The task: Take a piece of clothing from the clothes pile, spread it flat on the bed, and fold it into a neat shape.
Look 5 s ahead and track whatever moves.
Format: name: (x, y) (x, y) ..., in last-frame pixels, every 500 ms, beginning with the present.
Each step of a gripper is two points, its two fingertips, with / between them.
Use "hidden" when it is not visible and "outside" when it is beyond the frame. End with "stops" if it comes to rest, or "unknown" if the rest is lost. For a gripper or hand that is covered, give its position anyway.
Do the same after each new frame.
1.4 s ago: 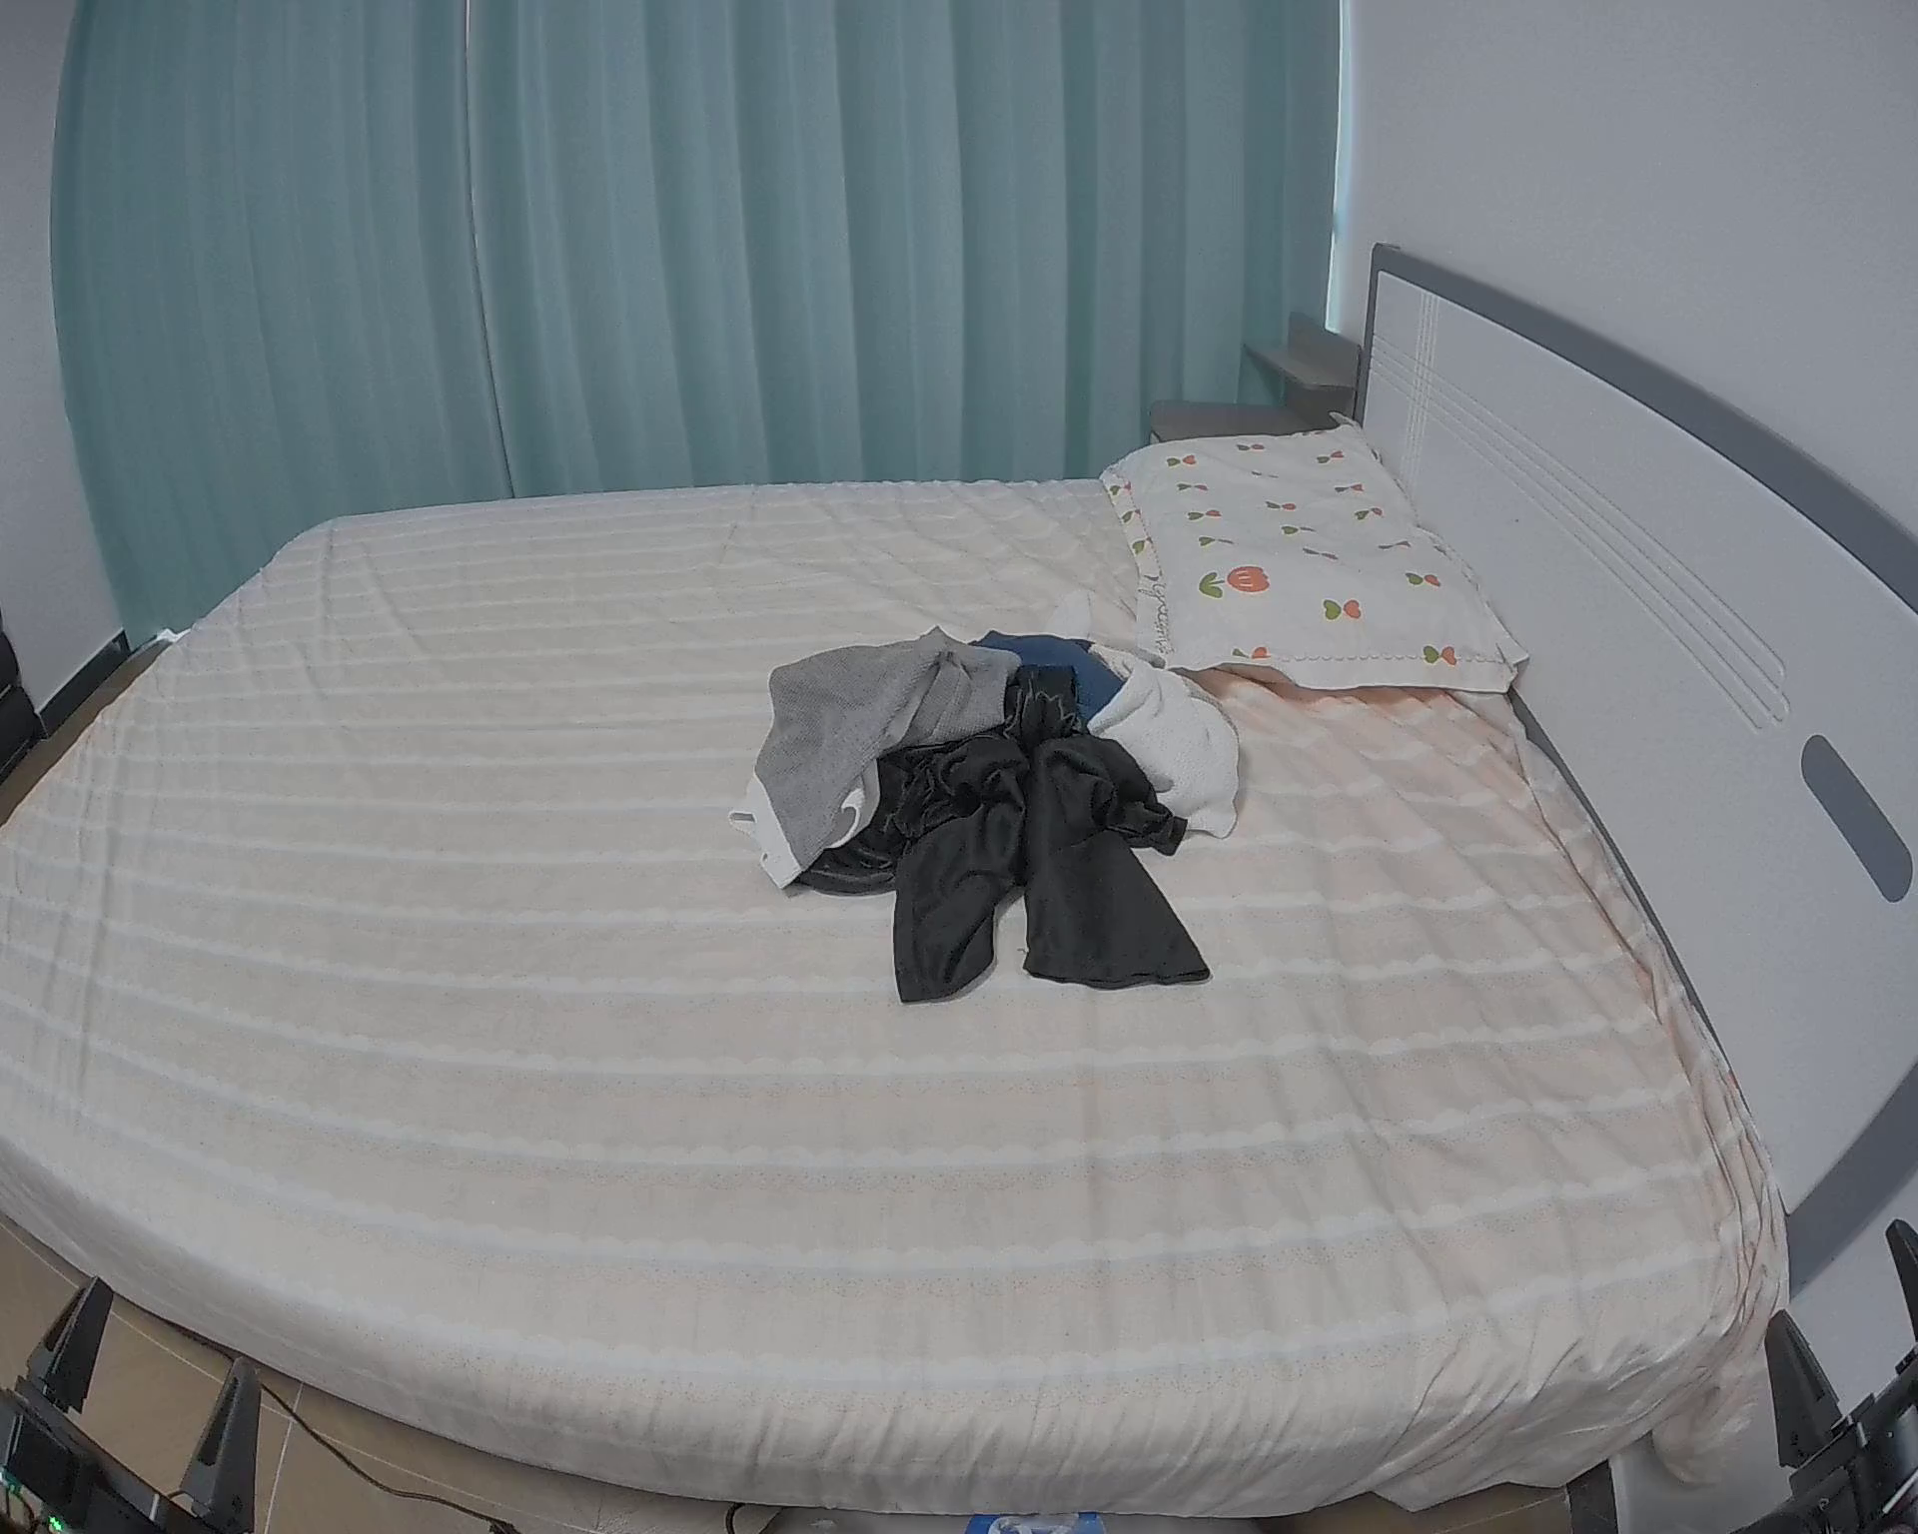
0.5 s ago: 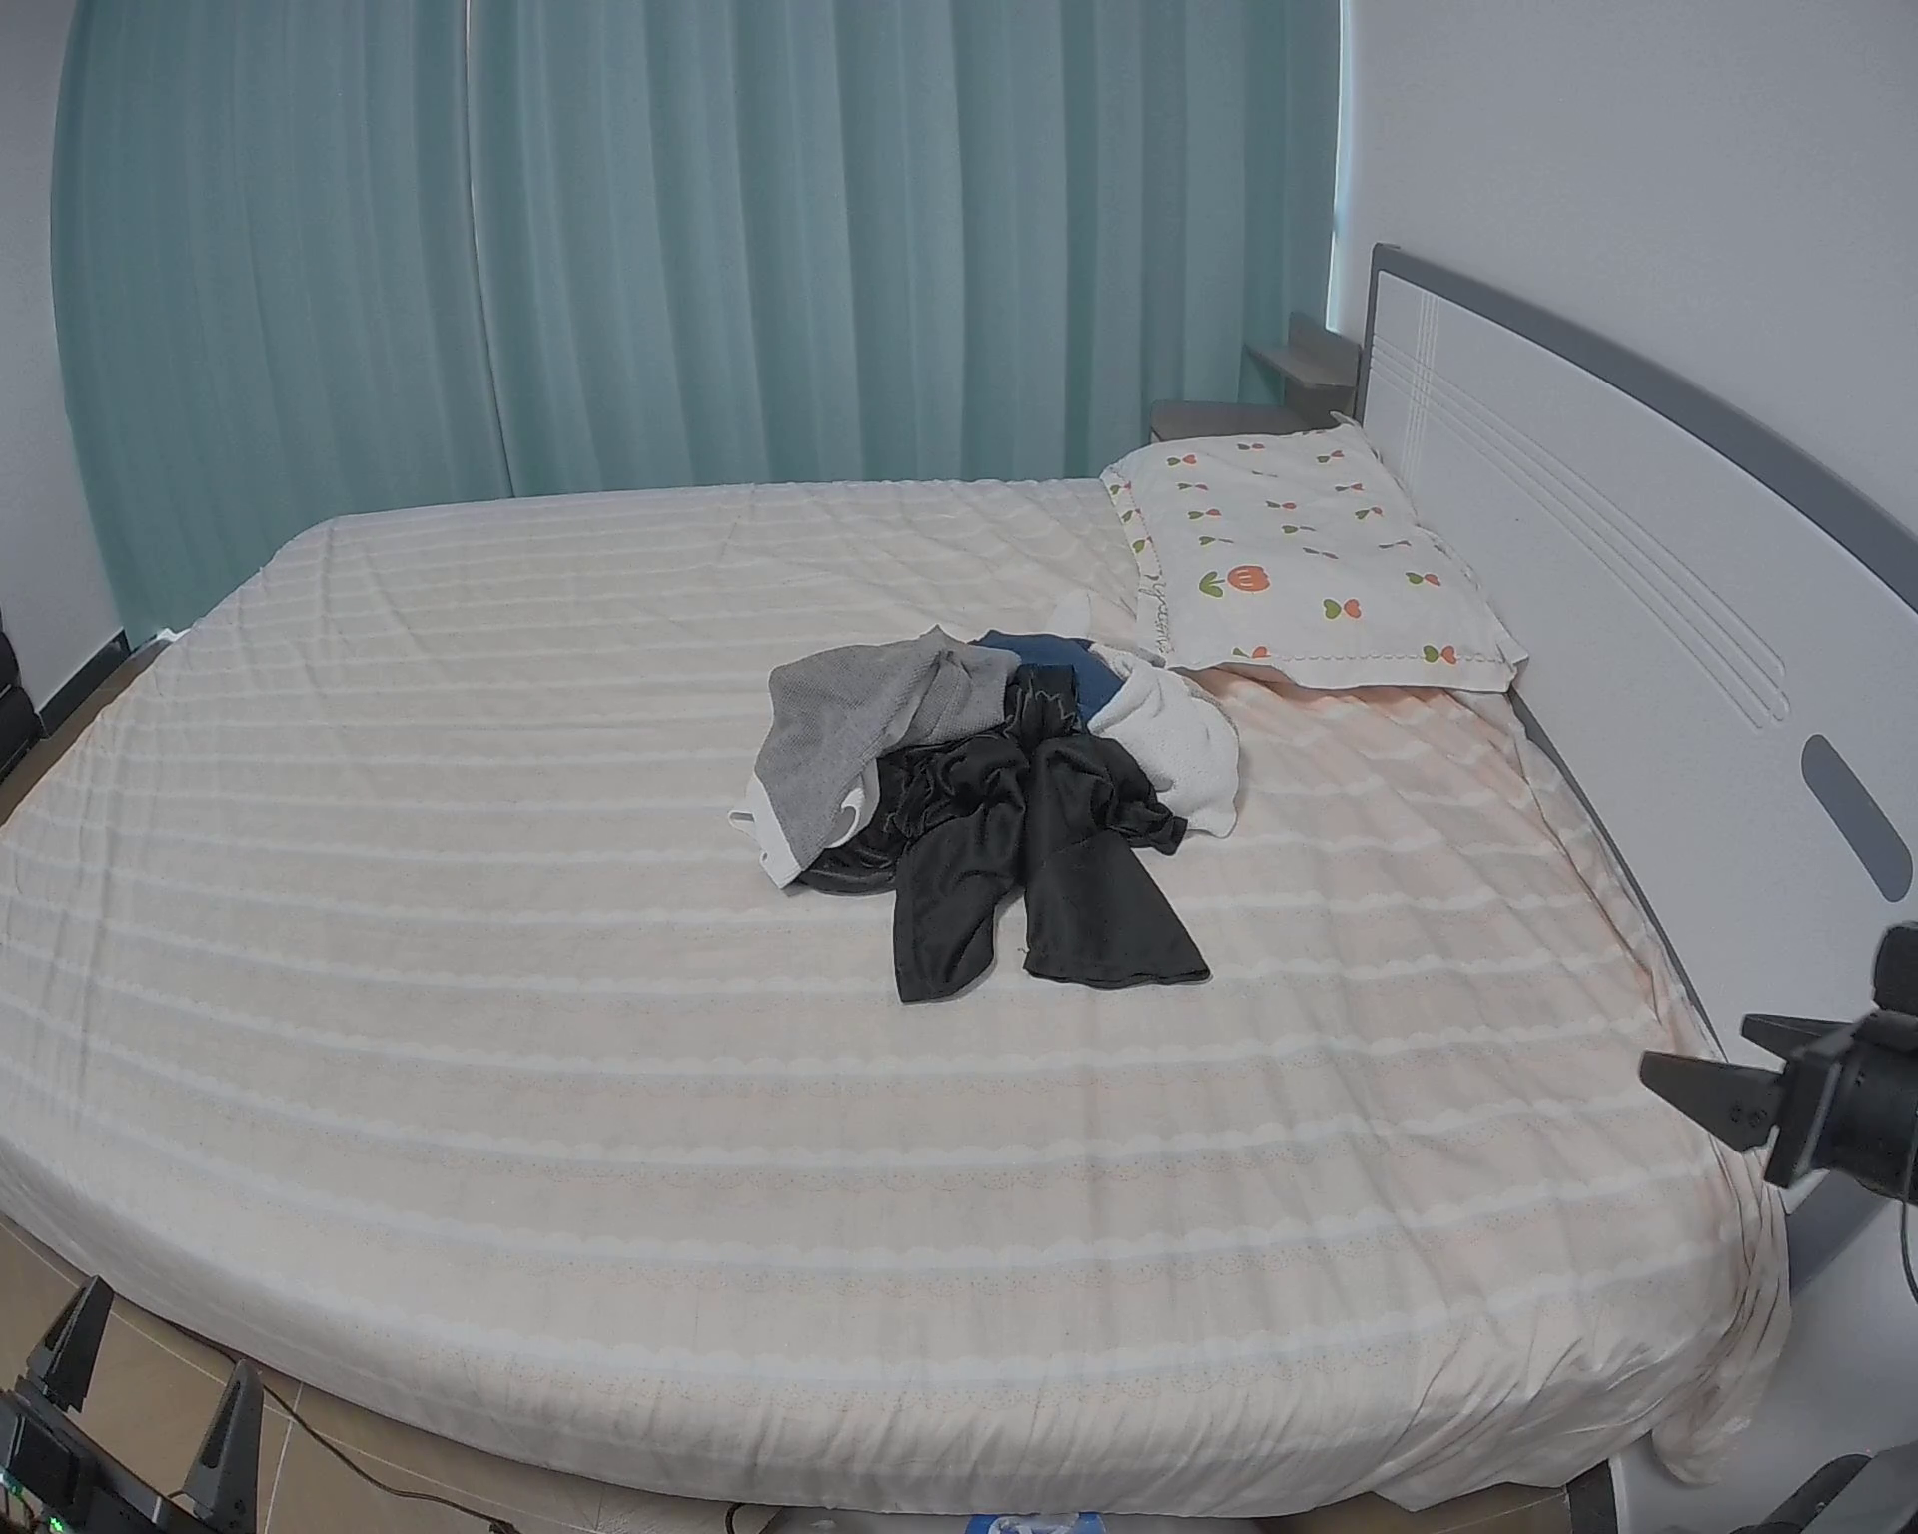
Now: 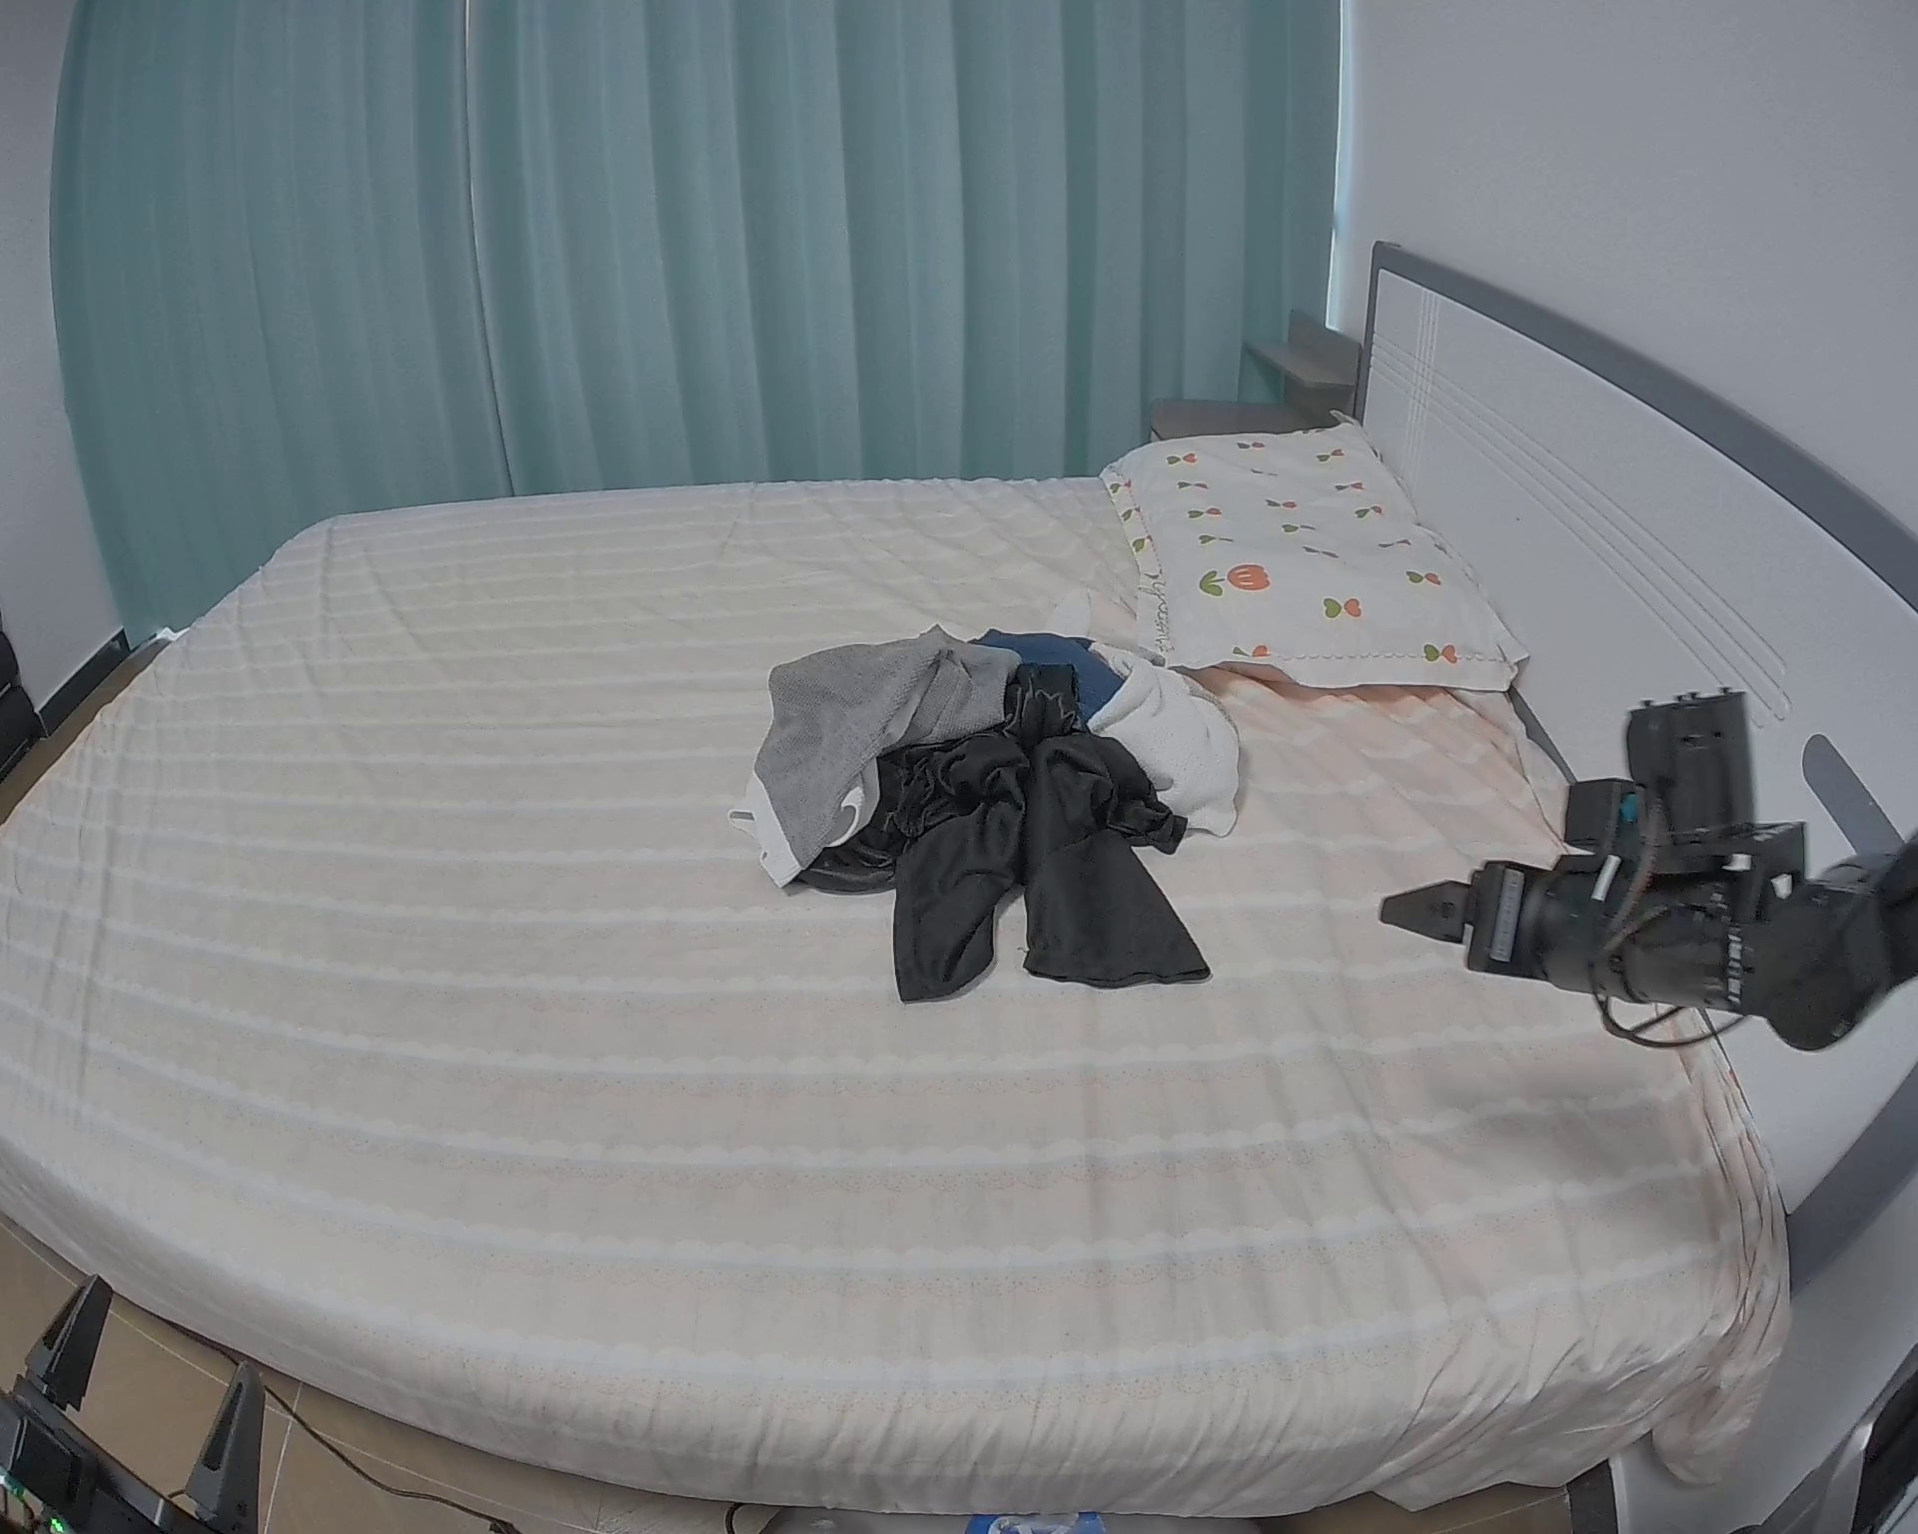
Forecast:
black T-shirt: (1037, 851) (1037, 851) (1037, 851) (1037, 851) (1042, 856) (1069, 893) (1095, 934) (1109, 959) (1109, 961) stops
robot's left gripper: (104, 1281)/(246, 1366) (104, 1281)/(246, 1367) (105, 1282)/(246, 1367) (105, 1282)/(246, 1367) (105, 1283)/(246, 1366) (106, 1283)/(246, 1366) (105, 1283)/(246, 1366) (105, 1283)/(246, 1366) (105, 1283)/(246, 1366) (105, 1283)/(245, 1365) (64, 1241)/(188, 1321)
robot's right gripper: (1384, 896)/(1506, 921) (1193, 866)/(1306, 915) (1139, 896)/(1239, 954) (1135, 897)/(1219, 951) (1175, 974)/(1181, 977) (1219, 1086)/(1226, 1088) (1293, 1169)/(1341, 1176) (1229, 1137)/(1327, 1155) (1178, 1135)/(1274, 1153) (1230, 1137)/(1235, 1138) (1209, 1065)/(1213, 1067)

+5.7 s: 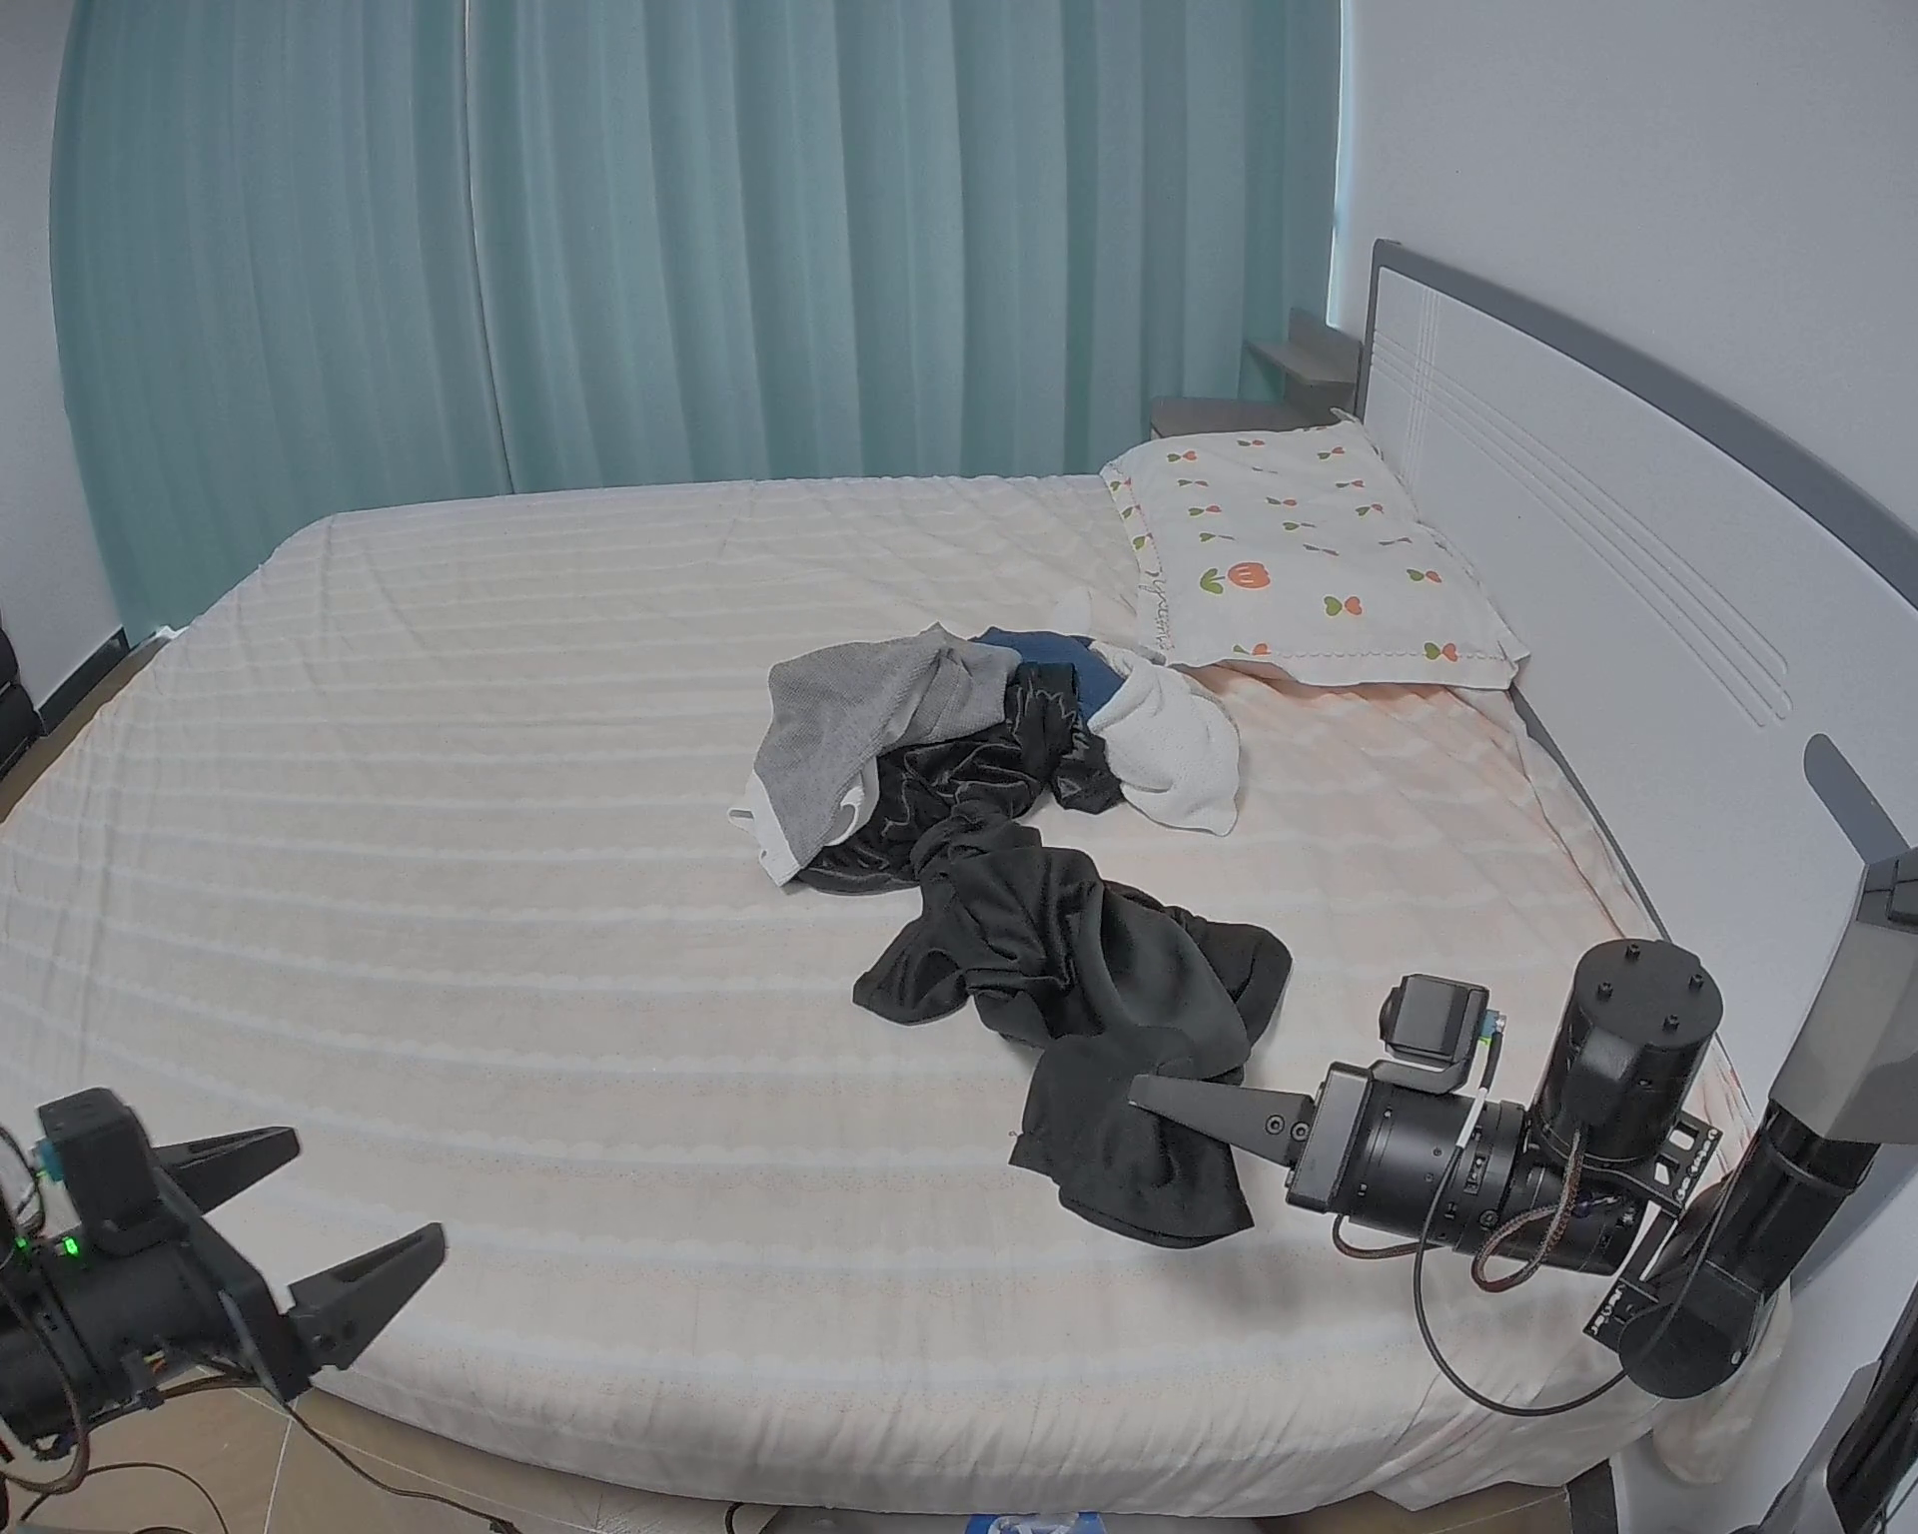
black T-shirt: (1103, 1013) (1103, 1022) (1106, 1028) (1133, 1049) (1274, 1037) (1258, 1065) (1188, 1107) (1152, 1093) (1126, 1065) (1097, 1056) (1097, 1050)
robot's left gripper: (297, 1137)/(439, 1230) (565, 1094)/(720, 1148) (794, 1073)/(945, 1108) (863, 1034)/(1020, 1059) (846, 1063)/(995, 1070) (937, 1105)/(947, 1104) (905, 1060)/(915, 1058) (817, 1025)/(827, 1023) (716, 978)/(726, 975) (672, 948)/(683, 945) (693, 990)/(704, 987)
robot's right gripper: (1146, 1073)/(1149, 1074) (1150, 1071)/(1153, 1073) (1206, 1027)/(1208, 1029) (1255, 984)/(1255, 986) (1456, 815)/(1450, 819) (1420, 826)/(1416, 830) (1356, 828)/(1357, 833) (1384, 776)/(1386, 782) (1412, 723)/(1416, 730) (1374, 738)/(1379, 744) (1373, 737)/(1379, 743)

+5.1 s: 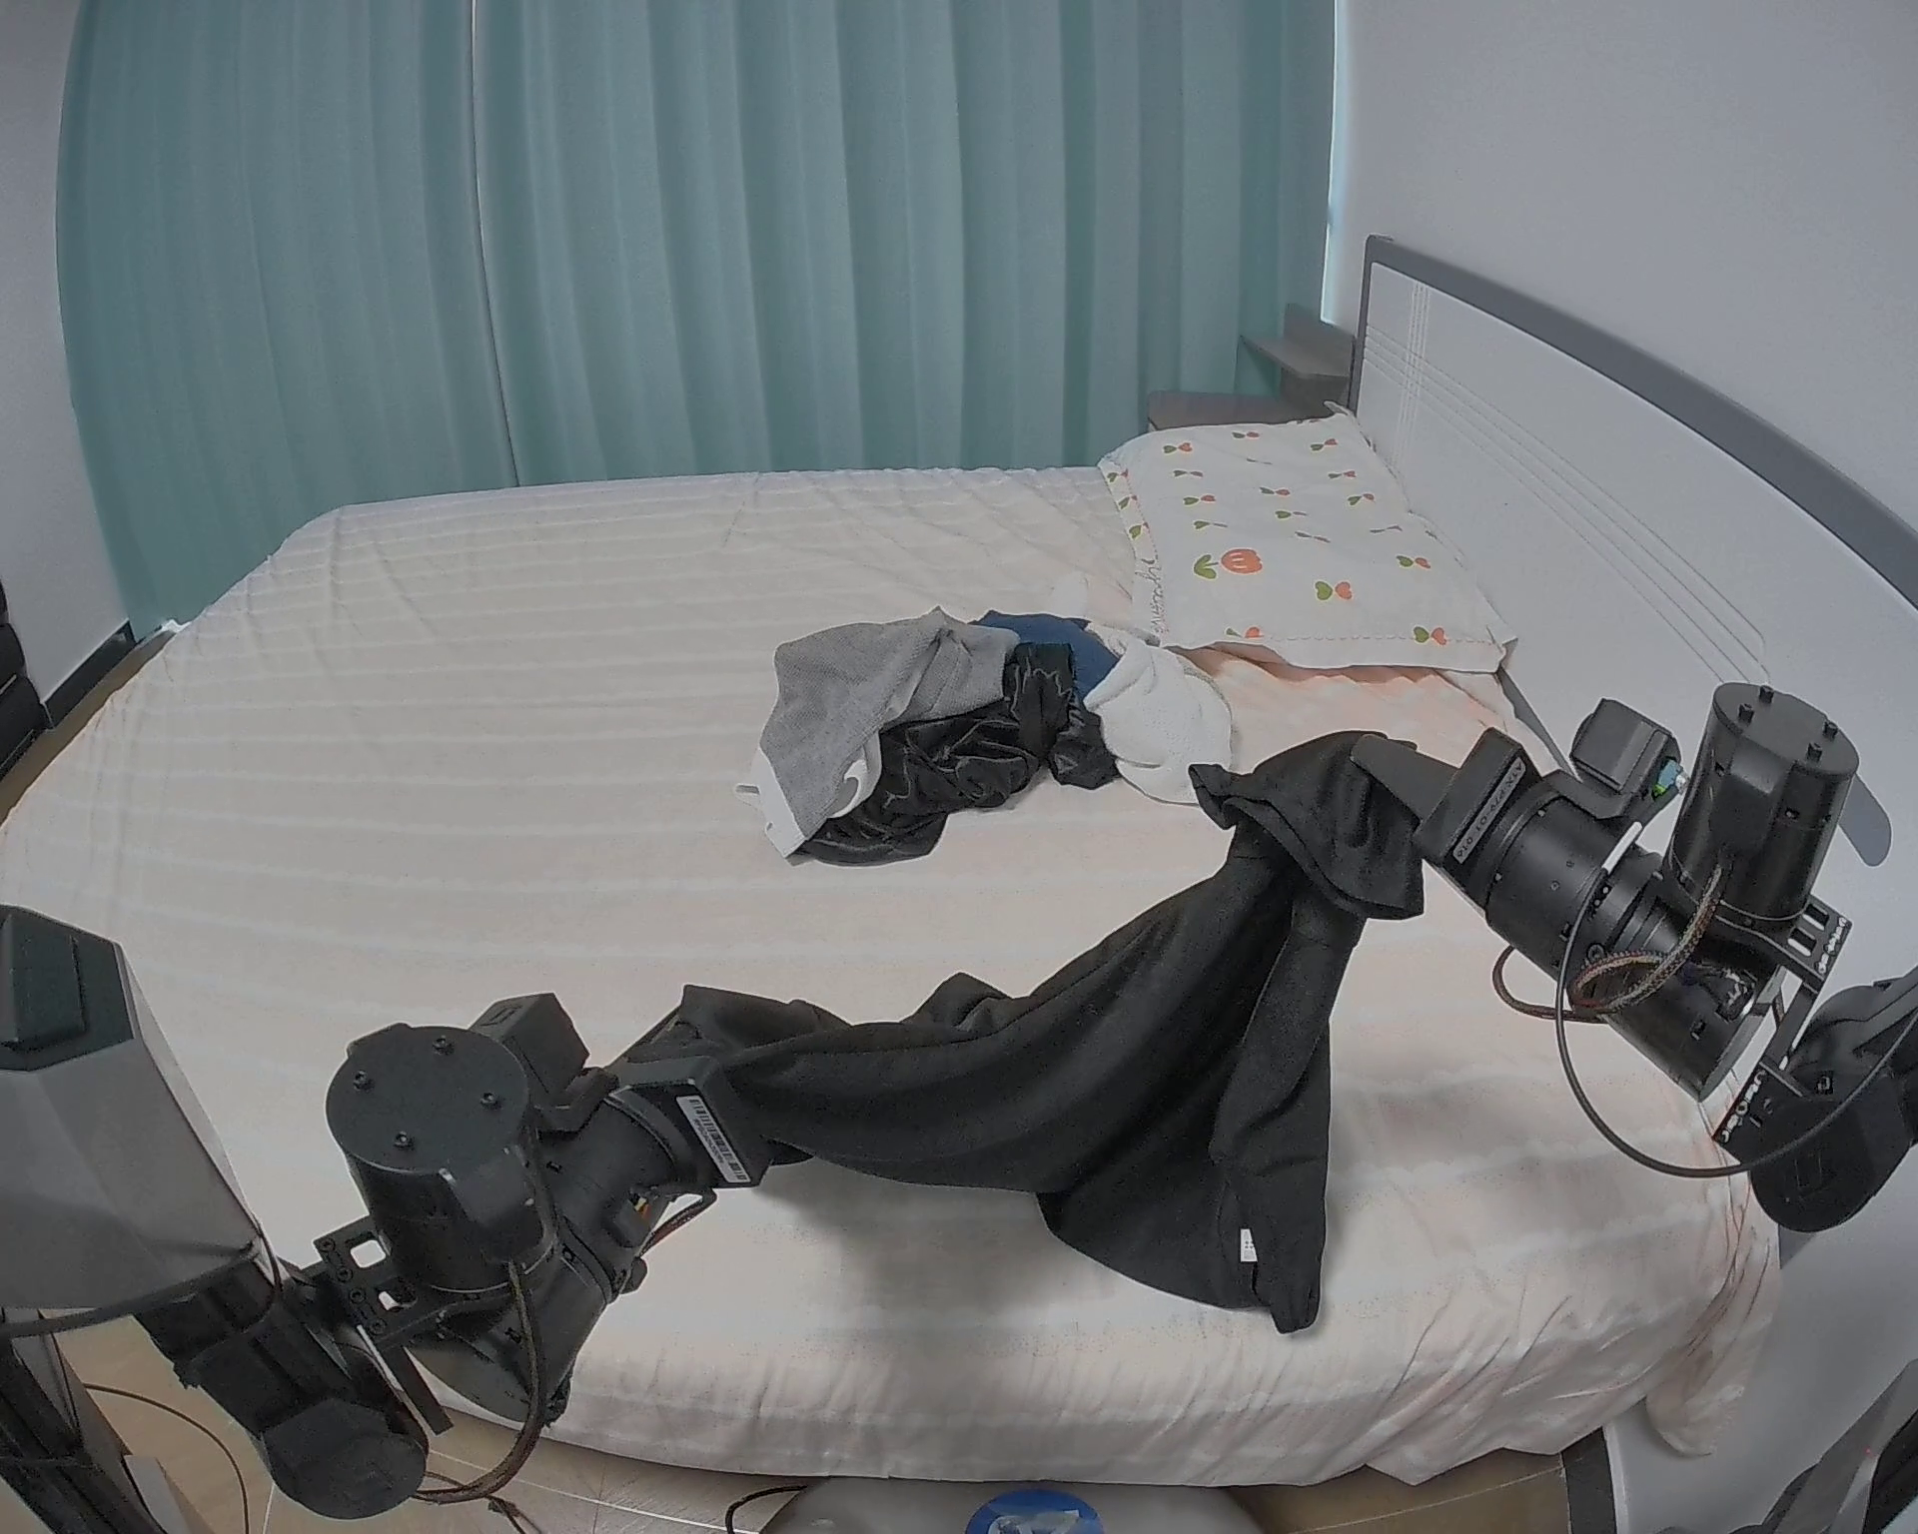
black T-shirt: (1097, 1049) (1093, 1042) (1088, 1036) (1084, 1030) (1082, 1028) (1080, 1026) (1079, 1027) (1079, 1031) (1080, 1032) (1085, 1035) (1089, 1009)
robot's left gripper: (701, 1008)/(713, 1006) (691, 1001)/(702, 998) (692, 1004)/(703, 1002) (665, 979)/(676, 976) (622, 933)/(633, 930) (585, 909)/(596, 906) (577, 908)/(587, 905) (580, 916)/(591, 913) (582, 919)/(593, 917) (604, 939)/(616, 936) (627, 950)/(638, 948)

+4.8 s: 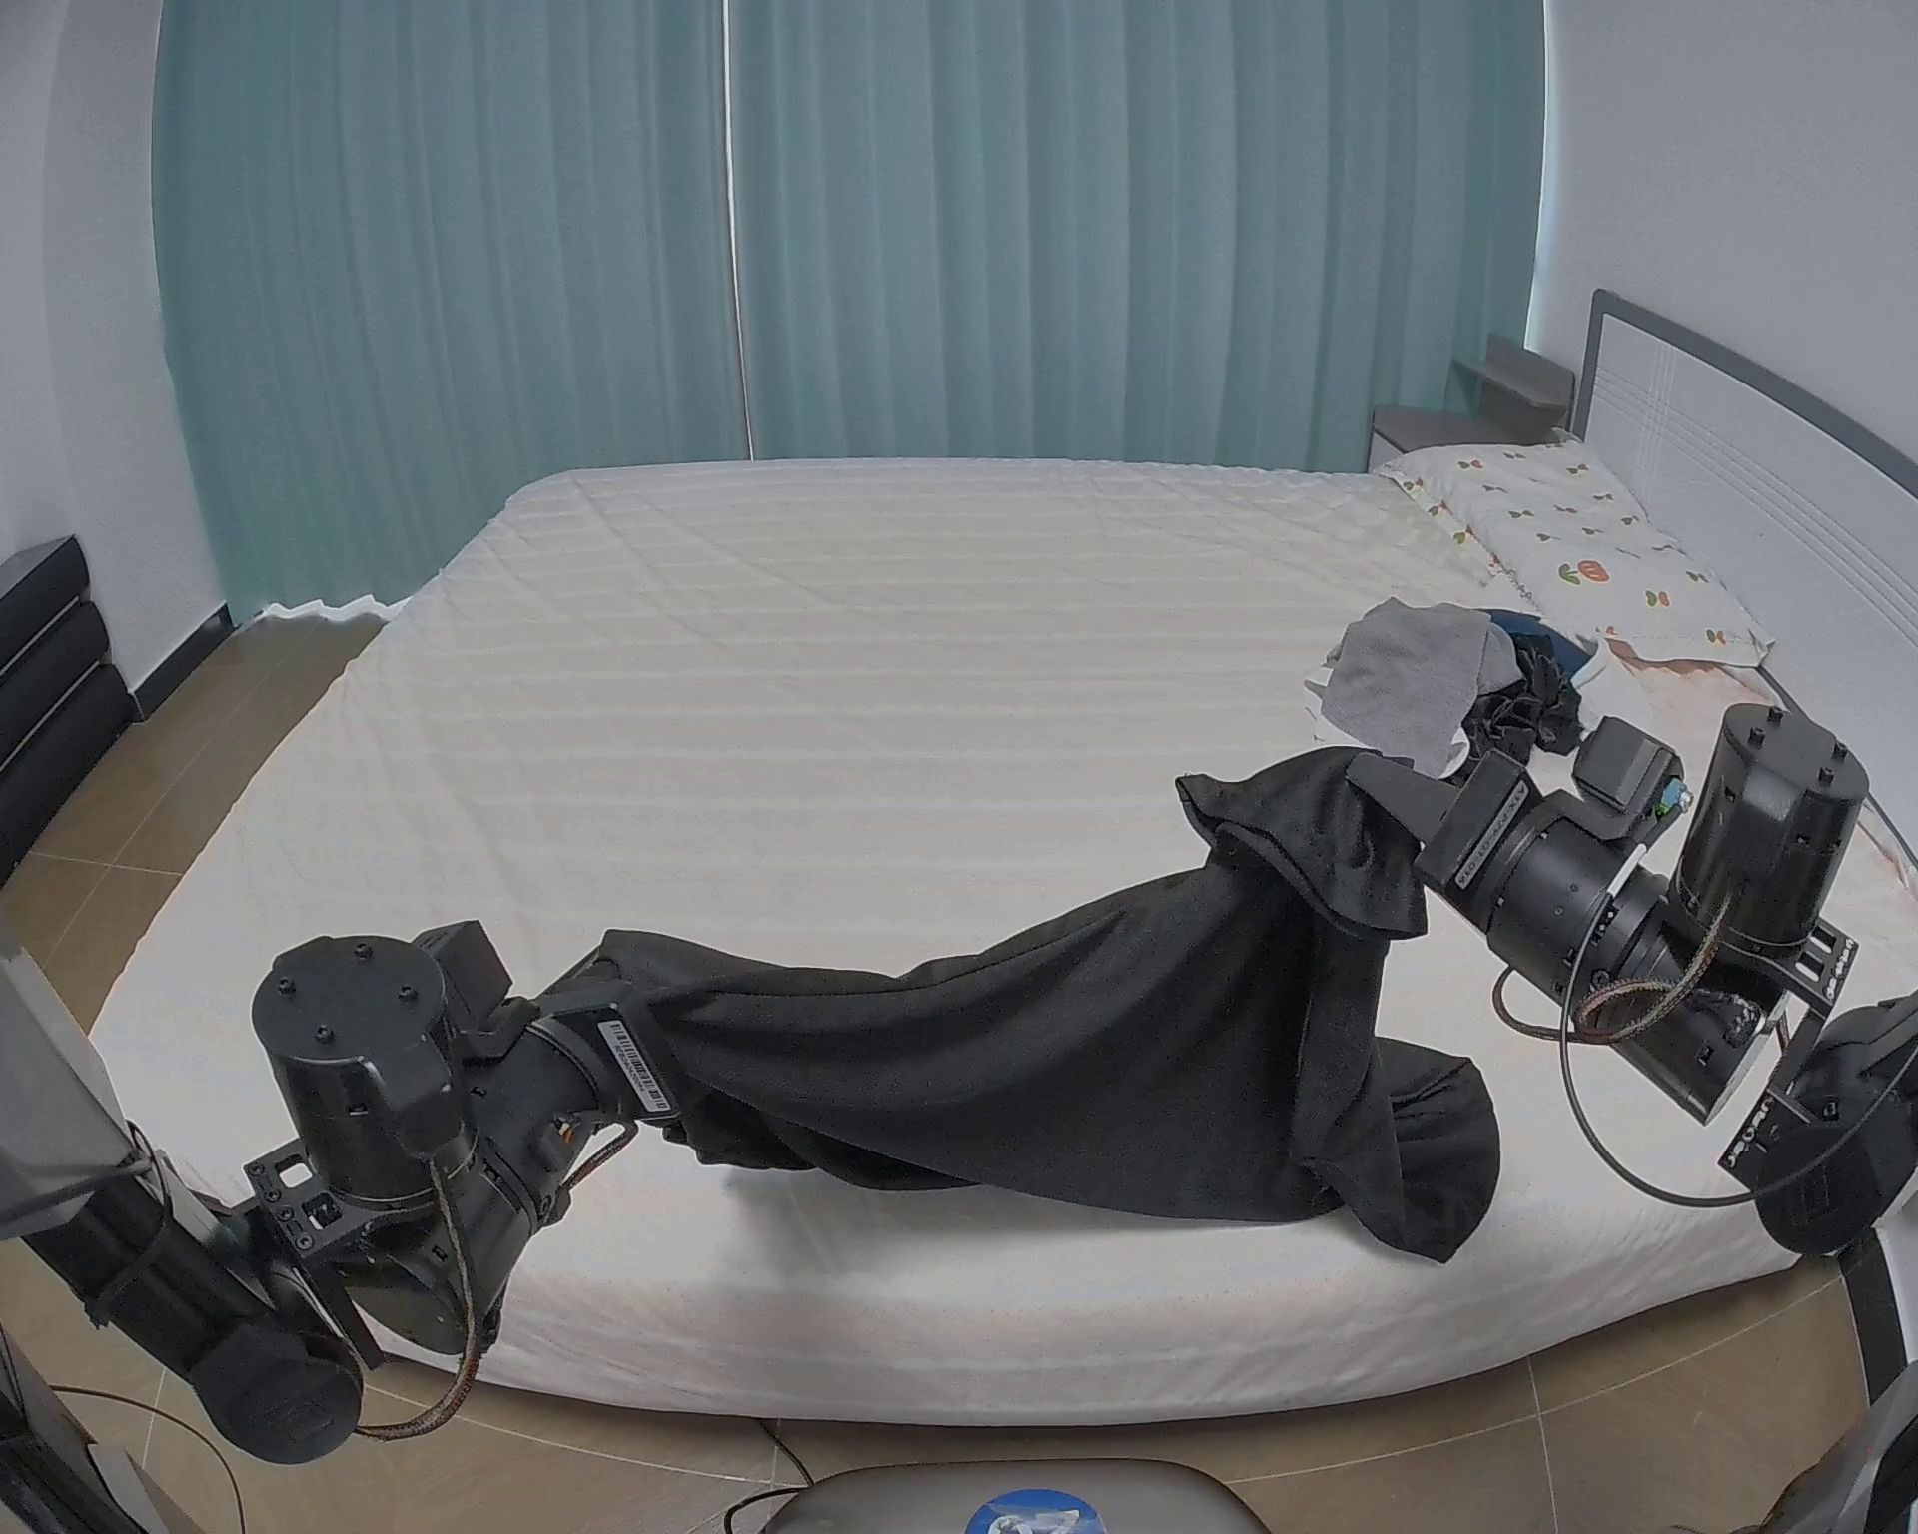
black T-shirt: (1091, 1037) (1084, 954) (1092, 881) (1126, 851) (1117, 902) (1094, 1028) (1080, 1128) (1060, 1151) (1049, 1139) stops
robot's left gripper: (621, 951)/(632, 948) (621, 909)/(632, 906) (592, 774)/(603, 769) (597, 653)/(608, 646) (723, 732)/(732, 727) (775, 832)/(783, 827) (762, 881)/(770, 876) (649, 917)/(755, 851) (550, 962)/(653, 908) (568, 984)/(675, 932) (598, 933)/(687, 843)
robot's right gripper: (1370, 755)/(1375, 760) (1456, 629)/(1460, 636) (1614, 347)/(1617, 357) (1580, 229)/(1585, 237) (1436, 357)/(1442, 362) (1311, 567)/(1318, 571) (1264, 692)/(1285, 703) (1250, 745)/(1352, 793) (1323, 801)/(1419, 849) (1322, 924)/(1414, 964) (1358, 970)/(1443, 1010)

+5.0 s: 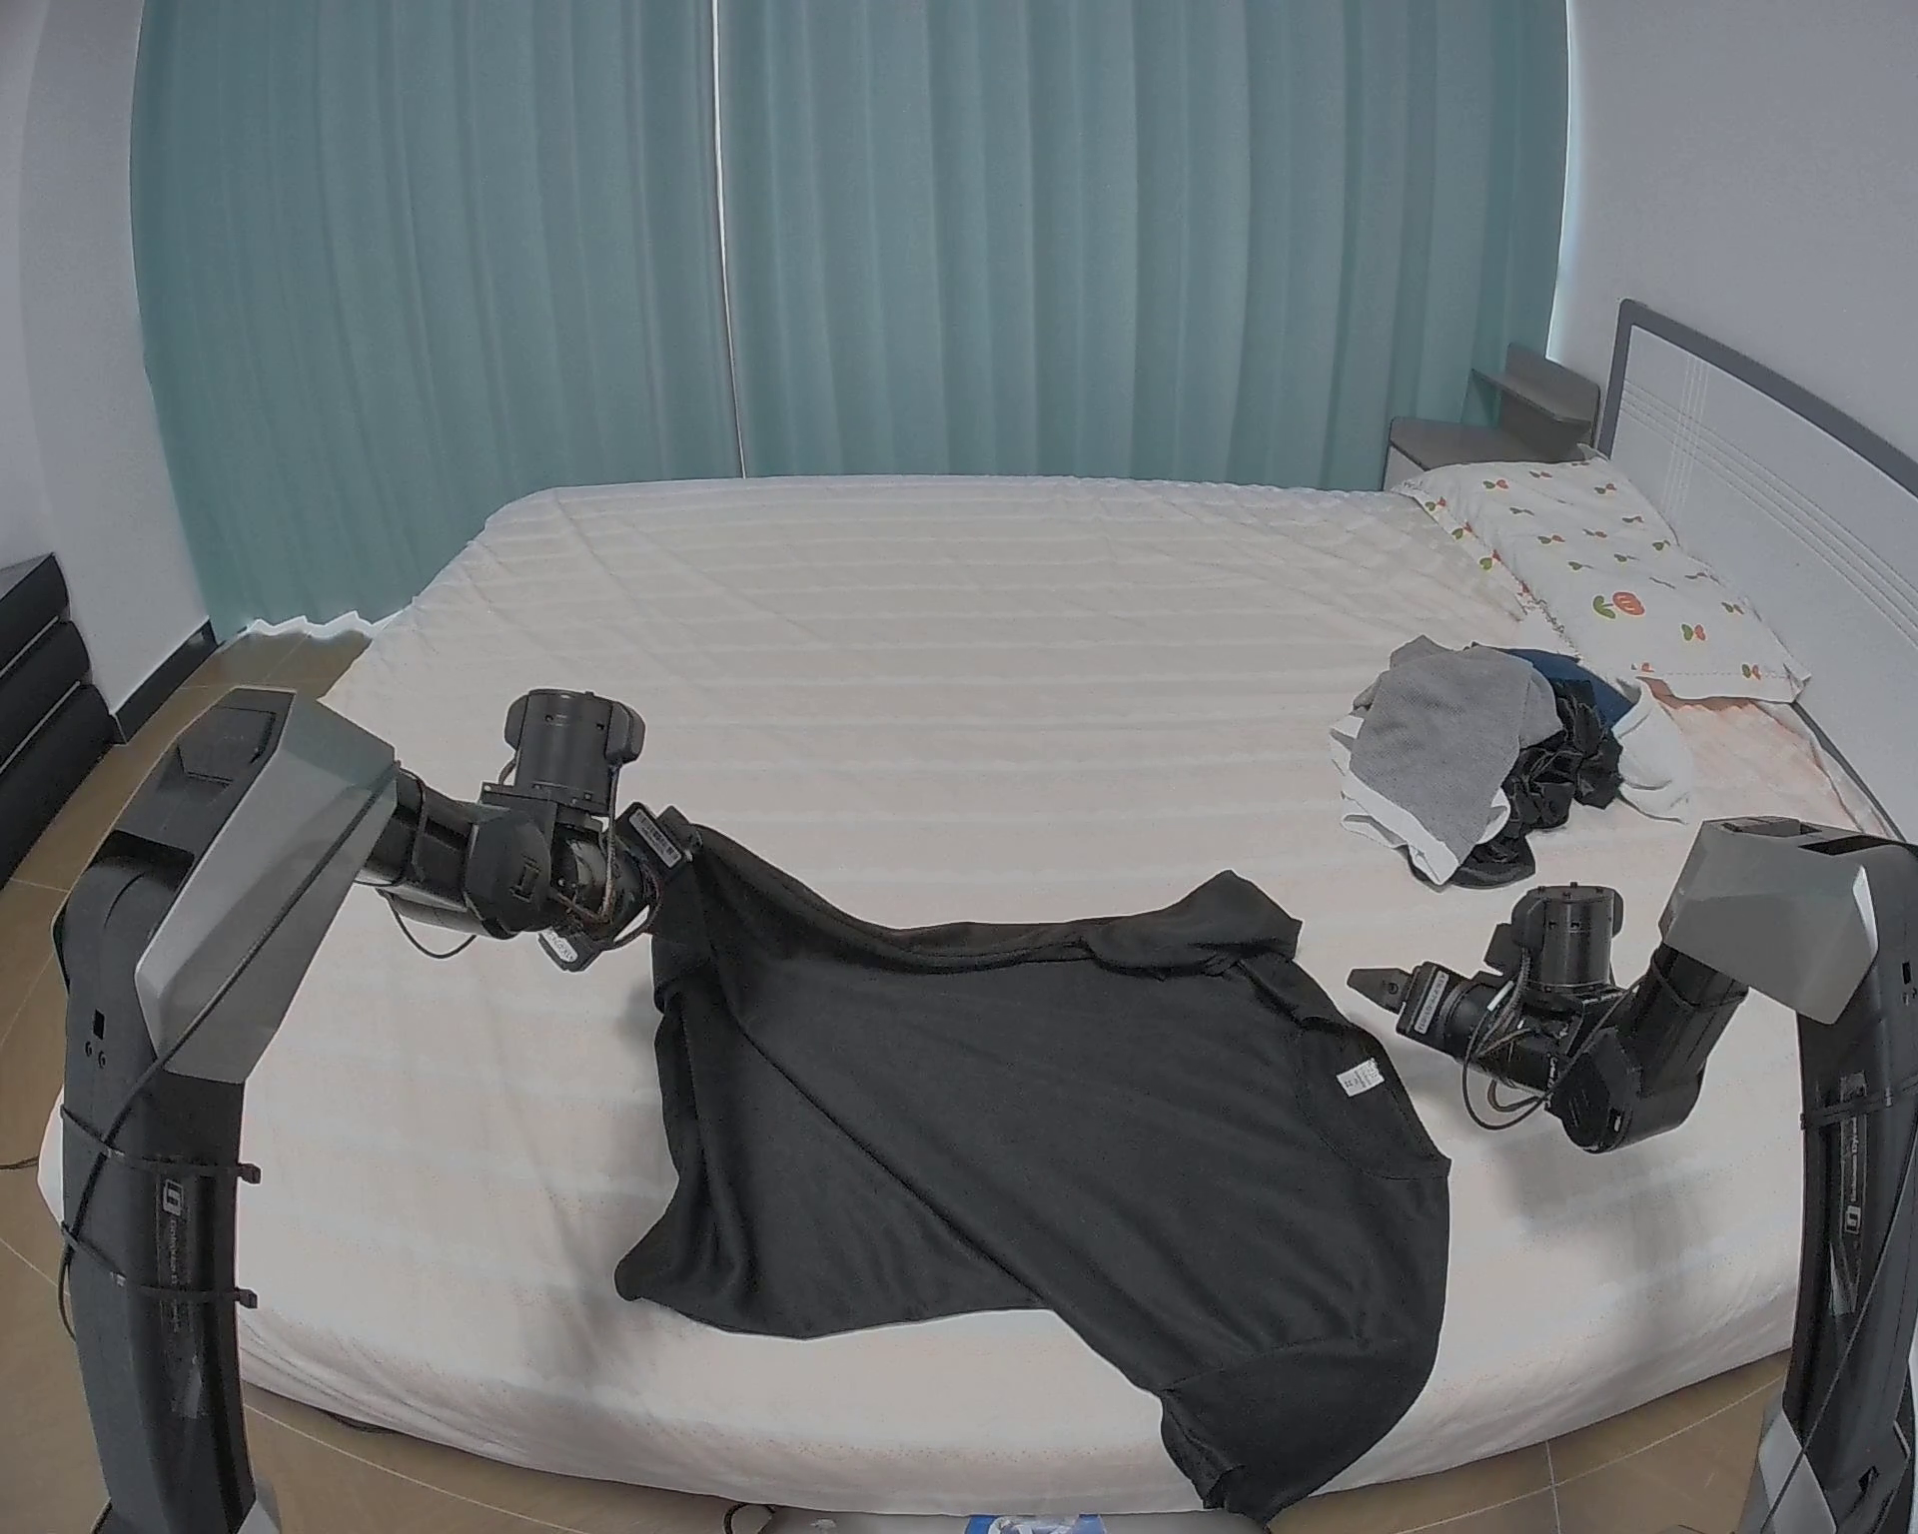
black T-shirt: (1043, 1133) (1037, 1127) (1037, 1127) (1037, 1127) (1063, 1116) (1073, 1115) (1073, 1115) (1073, 1115) (1073, 1076) (1073, 1062) (1073, 1061)
robot's left gripper: (598, 933)/(687, 843) (572, 924)/(643, 818) (574, 1001)/(650, 896) (633, 1096)/(708, 982) (626, 1147)/(700, 1036) (626, 1168)/(706, 1063) (630, 1174)/(711, 1070) (643, 1182)/(728, 1077) (649, 1233)/(741, 1129) (658, 1253)/(752, 1153) (658, 1256)/(753, 1157)
robot's right gripper: (1358, 970)/(1443, 1010) (1323, 1005)/(1404, 1048) (1322, 994)/(1402, 1037) (1314, 993)/(1382, 1028) (1394, 939)/(1398, 943) (1440, 893)/(1452, 905) (1439, 849)/(1504, 920) (1455, 1038)/(1525, 1109) (1441, 1131)/(1511, 1190) (1366, 1187)/(1451, 1231) (1404, 1197)/(1421, 1206)

